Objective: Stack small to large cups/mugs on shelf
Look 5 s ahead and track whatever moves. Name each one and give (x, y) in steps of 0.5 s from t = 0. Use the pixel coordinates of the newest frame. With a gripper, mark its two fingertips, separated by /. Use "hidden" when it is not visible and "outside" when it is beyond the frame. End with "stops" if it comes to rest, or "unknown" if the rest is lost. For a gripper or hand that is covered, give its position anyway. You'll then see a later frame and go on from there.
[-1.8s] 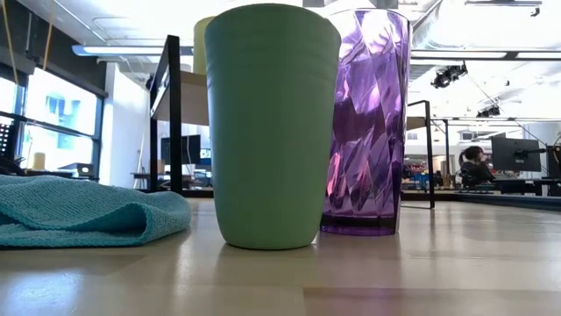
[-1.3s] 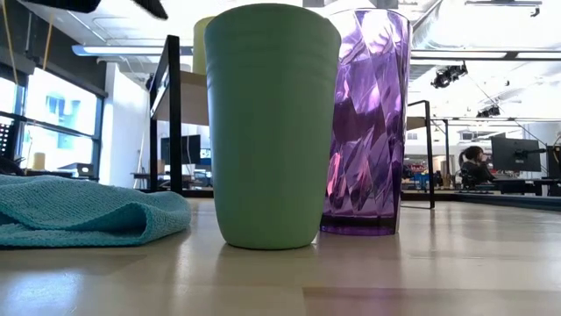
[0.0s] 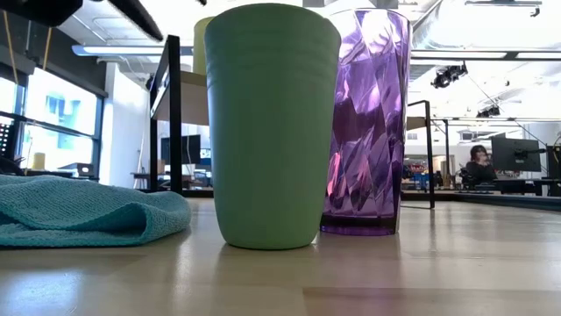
green plastic cup: (272, 126) (280, 126) (289, 127) (298, 127) (309, 126) (322, 122) (336, 110) hidden hidden hidden hidden
purple faceted tumbler: (359, 121) (362, 122) (364, 123) (366, 123) (369, 124) stops
left gripper: (161, 39)/(205, 4) (183, 46)/(226, 10) (204, 52)/(247, 15) (222, 57)/(258, 23) (236, 61)/(262, 34) (249, 65)/(265, 44) (255, 65)/(260, 54) outside outside outside outside

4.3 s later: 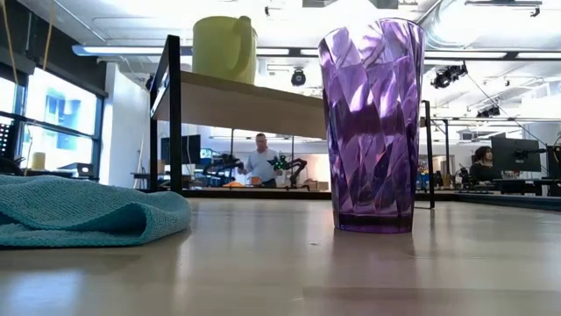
green plastic cup: hidden hidden (309, 3) (307, 13) (302, 30) (296, 43) (291, 54) (289, 57) (288, 58) (299, 58) (301, 57)
left gripper: outside outside outside outside (280, 18)/(287, 15) (277, 27)/(283, 25) (273, 38)/(280, 36) (272, 41)/(278, 39) (271, 43)/(277, 41) (277, 47)/(283, 45) (278, 47)/(284, 45)

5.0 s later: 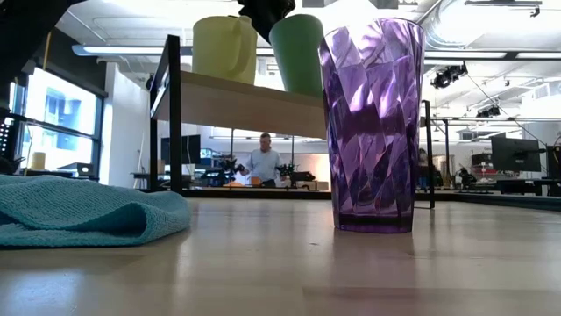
green plastic cup: (301, 57) (300, 59) (299, 59) (297, 58) (290, 59) (289, 56) (289, 56) (289, 57) (289, 58) stops

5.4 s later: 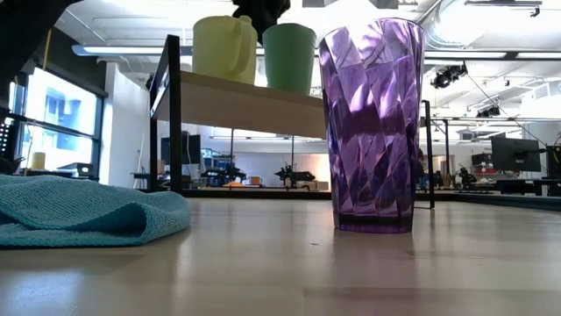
left gripper: (270, 48)/(276, 47) (273, 53)/(279, 51) (273, 53)/(279, 51) (273, 52)/(280, 50) (273, 52)/(281, 50) (267, 62)/(298, 47) (250, 12)/(279, 0) outside outside outside outside
right gripper: outside outside outside outside outside outside outside outside (392, 13)/(409, 26) (371, 42)/(390, 60) (366, 59)/(385, 73)

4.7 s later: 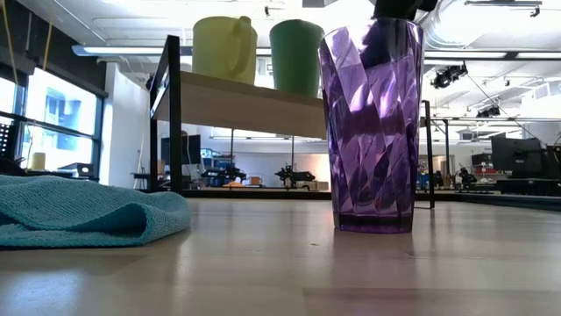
purple faceted tumbler: (372, 125) (372, 125) (373, 125) (383, 123) (402, 97) (428, 52) (443, 30) (423, 24) (403, 19) (388, 14) (362, 43)
right gripper: (366, 53)/(386, 68) (366, 64)/(384, 76) (367, 73)/(381, 81) (370, 77)/(379, 81) (382, 62)/(392, 66) (415, 31)/(423, 35) (435, 15)/(444, 18) (421, 7)/(429, 9) (407, 0)/(414, 0) outside (362, 22)/(368, 24)

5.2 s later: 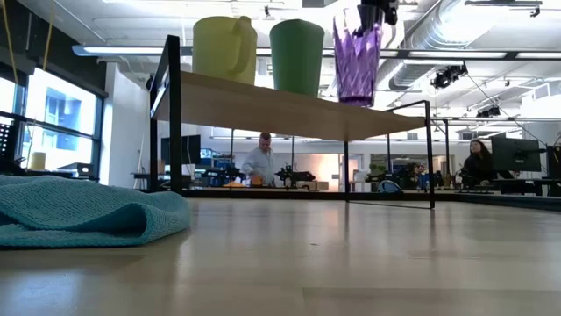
purple faceted tumbler: (357, 55) (355, 55) (352, 58) (353, 61) (353, 63) (353, 65) stops
right gripper: (355, 34)/(361, 36) (355, 34)/(361, 36) (350, 41)/(356, 43) (350, 46)/(356, 47) (349, 49)/(355, 51) (348, 51)/(355, 53) (348, 53)/(354, 54) (348, 54)/(355, 54) (350, 54)/(360, 50) stops

